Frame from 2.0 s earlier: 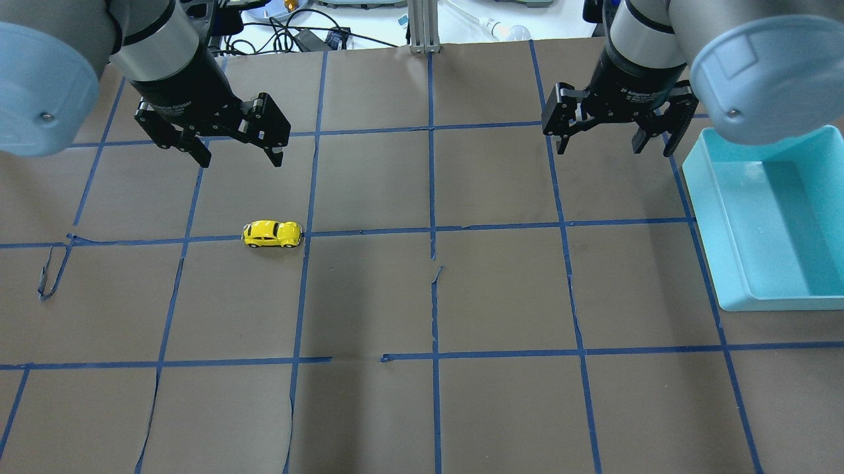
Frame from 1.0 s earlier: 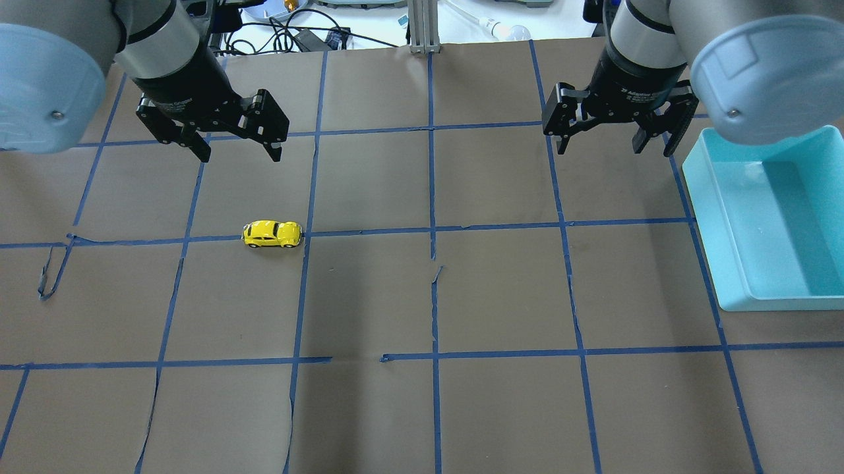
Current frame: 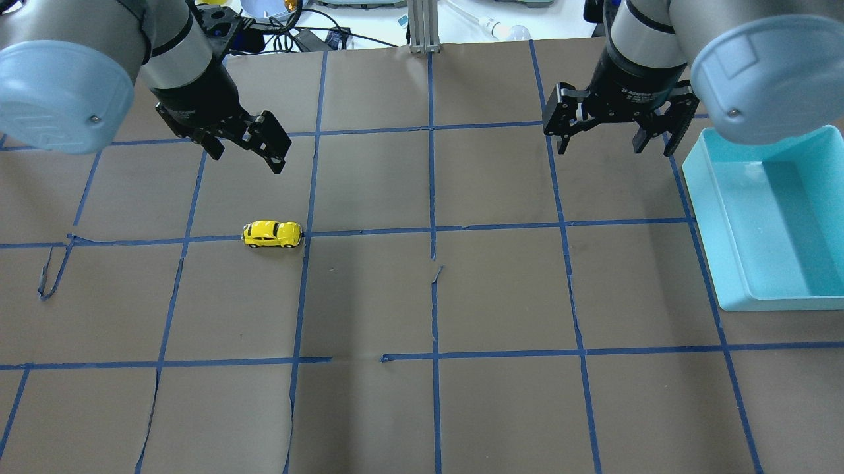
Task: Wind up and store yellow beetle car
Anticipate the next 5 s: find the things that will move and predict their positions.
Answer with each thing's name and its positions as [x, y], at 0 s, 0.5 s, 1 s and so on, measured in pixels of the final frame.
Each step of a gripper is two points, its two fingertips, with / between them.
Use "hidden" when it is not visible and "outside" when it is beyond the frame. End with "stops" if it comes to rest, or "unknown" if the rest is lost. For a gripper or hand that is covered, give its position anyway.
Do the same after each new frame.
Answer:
yellow beetle toy car: [273, 234] [273, 234] [273, 234] [273, 234] [273, 234] [273, 234] [273, 234] [273, 235] [272, 235] [266, 236] [255, 236]
robot's left gripper: [222, 156]/[278, 168] [223, 160]/[278, 173] [240, 173]/[279, 197] [248, 192]/[271, 224] [260, 189]/[266, 225] [271, 196]/[266, 231] [275, 208]/[266, 243] [275, 217]/[267, 248] [274, 222]/[269, 246] [269, 226]/[265, 244] [260, 226]/[256, 244]

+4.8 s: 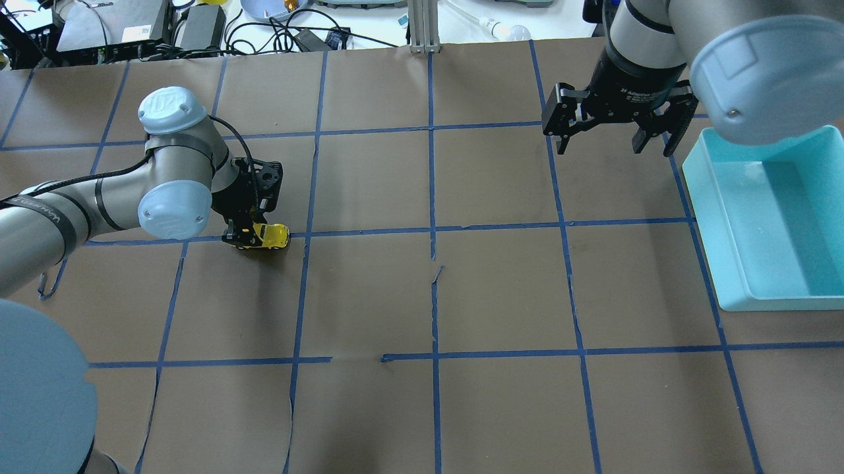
yellow beetle toy car: [260, 236] [250, 236] [238, 235] [224, 234] [217, 233] [242, 233] [319, 233] [448, 234] [527, 234] [571, 234] [595, 234]
robot's left gripper: [262, 226]/[258, 244] [254, 226]/[250, 244] [242, 225]/[238, 243] [227, 223]/[223, 241] [219, 223]/[214, 241] [215, 210]/[207, 243] [213, 203]/[204, 242] [211, 201]/[203, 240] [211, 198]/[205, 238] [215, 193]/[216, 233] [233, 169]/[253, 208]

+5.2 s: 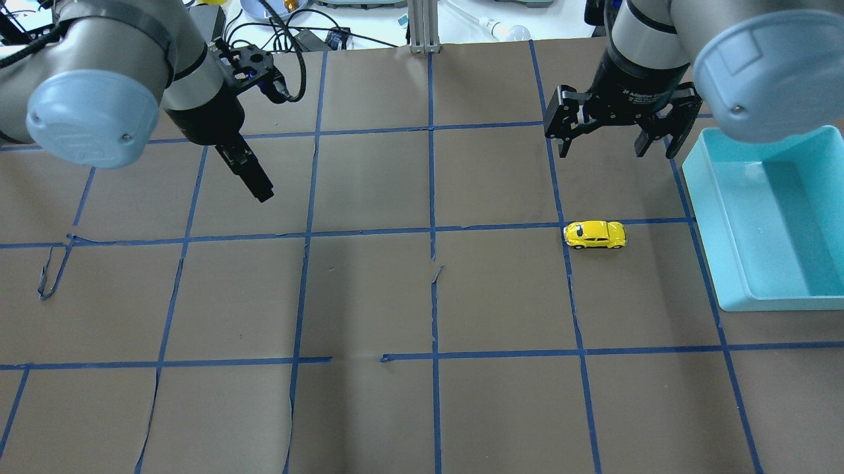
yellow beetle toy car: [595, 234] [595, 234] [595, 234] [595, 234] [595, 234] [595, 234] [595, 234] [595, 234] [597, 231] [620, 194] [720, 166]
robot's left gripper: [238, 159]/[267, 196] [230, 145]/[283, 172] [206, 154]/[271, 166] [172, 162]/[240, 161] [177, 166]/[245, 160] stops
robot's right gripper: [565, 151]/[636, 151] [568, 177]/[640, 176] [565, 208]/[632, 206] [570, 244]/[618, 221] [599, 248]/[624, 210] [595, 236]/[602, 192] [588, 241]/[593, 198] [590, 248]/[594, 209] [593, 240]/[594, 220] [616, 201]/[617, 180] [708, 160]/[708, 138]

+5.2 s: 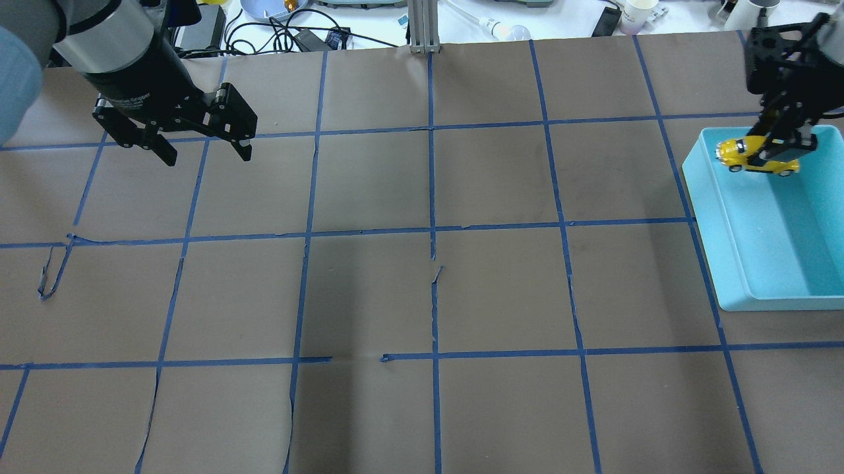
yellow beetle toy car: [757, 155] [806, 191] [790, 213] [770, 233] stops
robot's right gripper: [755, 162]/[754, 140] [813, 196]/[810, 176] [787, 222]/[784, 202] [772, 238]/[769, 218] [781, 246]/[774, 208] [819, 226]/[817, 178] [837, 169]/outside [729, 136]/[774, 103] [659, 140]/[730, 130] [617, 143]/[694, 136] [602, 136]/[677, 131]

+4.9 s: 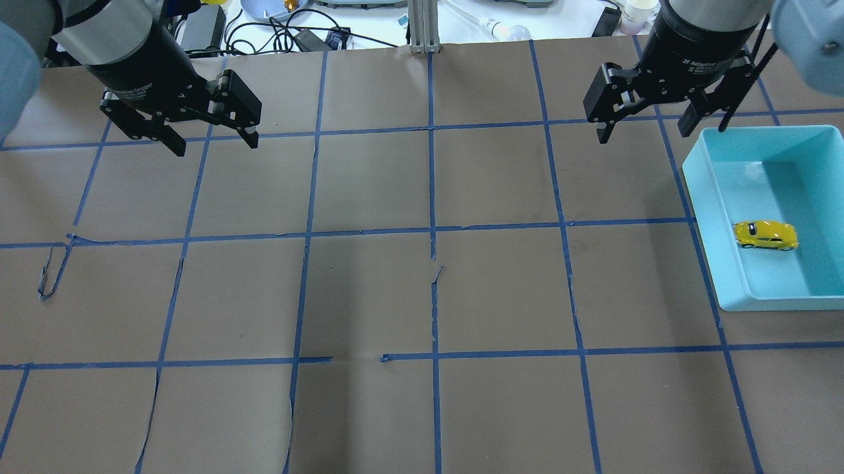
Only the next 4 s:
robot's left gripper: [187, 152]/[253, 143] [187, 150]/[253, 141] [187, 150]/[254, 141] [188, 149]/[254, 141] [183, 147]/[249, 140] [182, 142]/[247, 137] [182, 133]/[248, 128] stops

